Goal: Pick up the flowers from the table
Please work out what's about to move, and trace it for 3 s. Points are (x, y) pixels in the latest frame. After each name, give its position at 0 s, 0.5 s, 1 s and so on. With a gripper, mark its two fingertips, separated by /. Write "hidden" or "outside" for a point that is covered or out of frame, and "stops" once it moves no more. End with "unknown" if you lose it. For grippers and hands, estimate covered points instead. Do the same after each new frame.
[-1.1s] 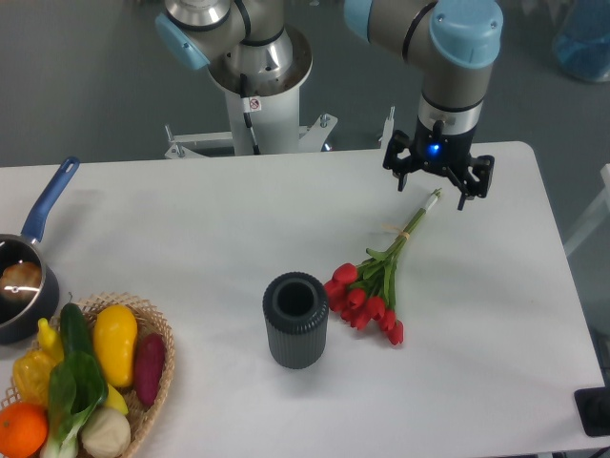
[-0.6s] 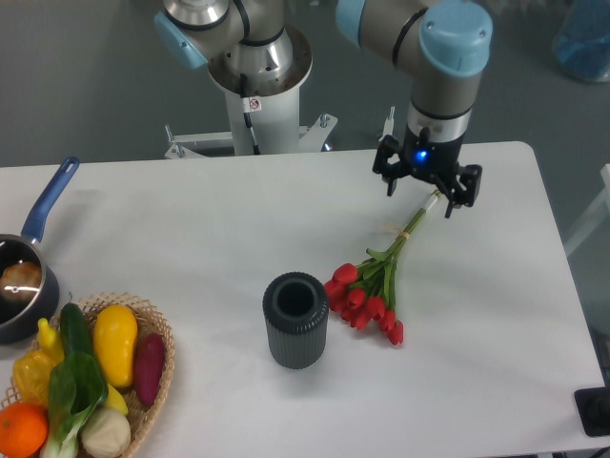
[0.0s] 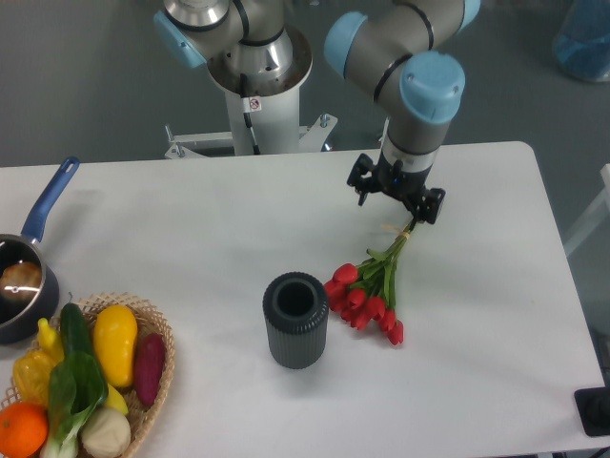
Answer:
bunch of red tulips: (377, 281) (377, 281) (377, 281) (379, 281) (393, 280) (422, 278) (437, 274)
gripper: (414, 220)/(367, 199) (404, 248)/(360, 225) (405, 267)/(362, 246) (387, 277)/(371, 270) (392, 269)/(392, 269) (427, 271)/(427, 271) (448, 259)/(448, 259)

